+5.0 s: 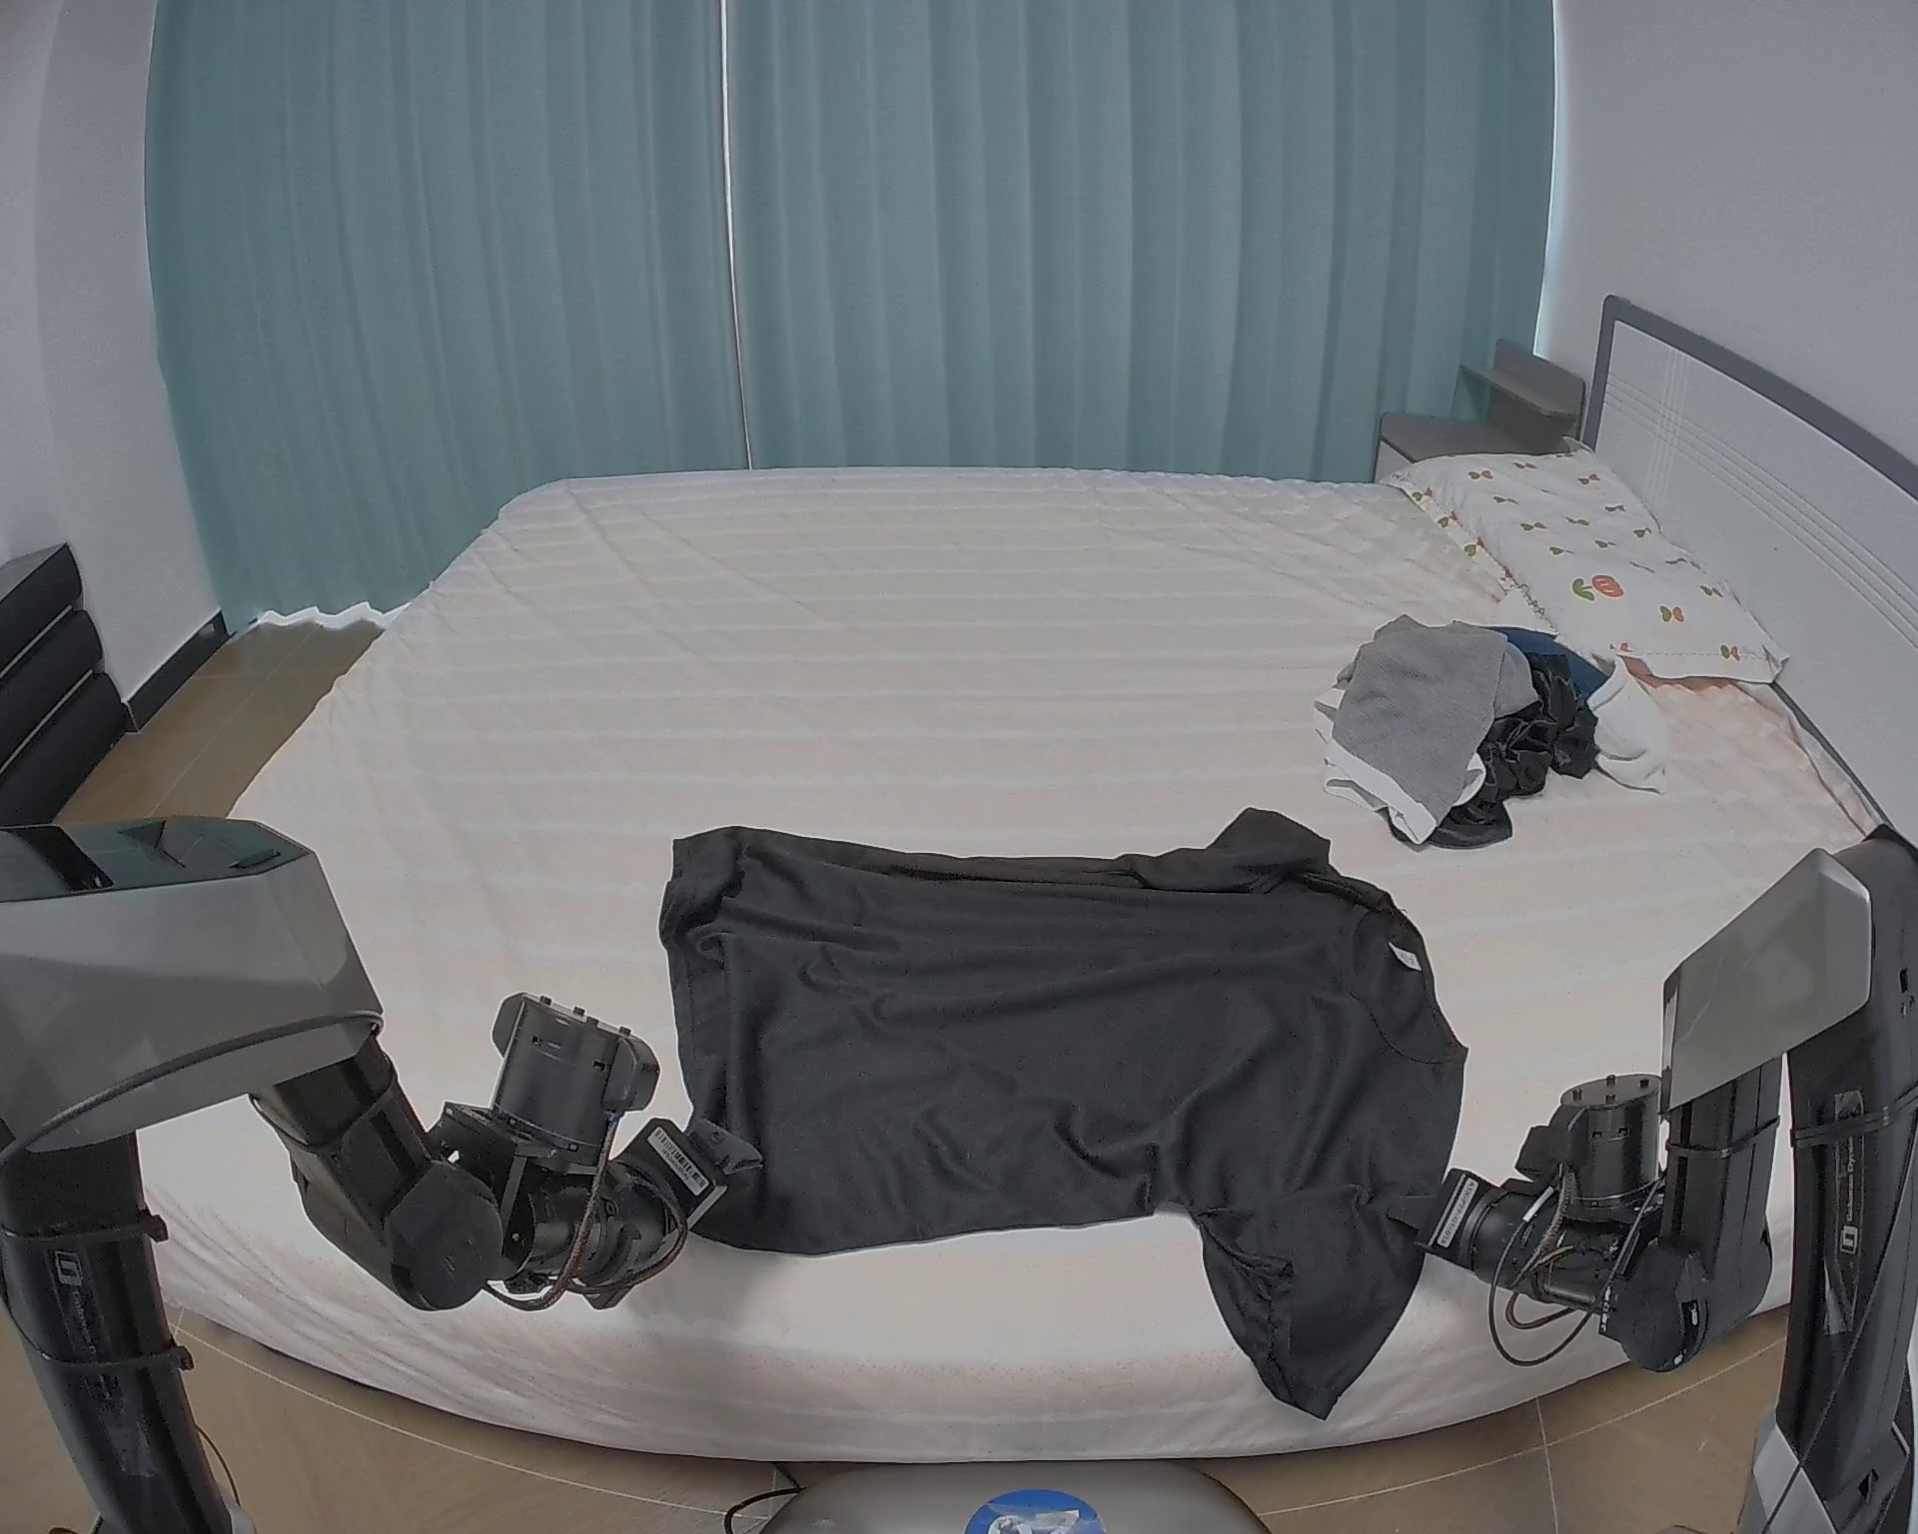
black T-shirt: (1073, 1061) (1085, 1061) (1088, 1064) (1083, 1070) (1077, 1076) (1070, 1085) (1065, 1092) (1058, 1097) (1058, 1097) (1058, 1124) (1058, 1177)
robot's left gripper: (658, 1256)/(753, 1157) (644, 1256)/(740, 1160) (636, 1211)/(733, 1122) (669, 1190)/(708, 1159) (627, 1236)/(634, 1232) (573, 1265)/(581, 1262) (574, 1278)/(585, 1274) (523, 1260)/(647, 1203) (525, 1192)/(635, 1110) (530, 1169)/(626, 1071) (524, 1162)/(619, 1063)
robot's right gripper: (1404, 1197)/(1421, 1206) (1492, 1220)/(1497, 1222) (1504, 1218)/(1508, 1220) (1498, 1220)/(1503, 1222) (1501, 1223)/(1506, 1225) (1496, 1251)/(1501, 1252) (1493, 1255)/(1498, 1255) (1465, 1206)/(1550, 1227) (1492, 1104)/(1564, 1149) (1487, 1109)/(1560, 1154) (1482, 1119)/(1555, 1164)

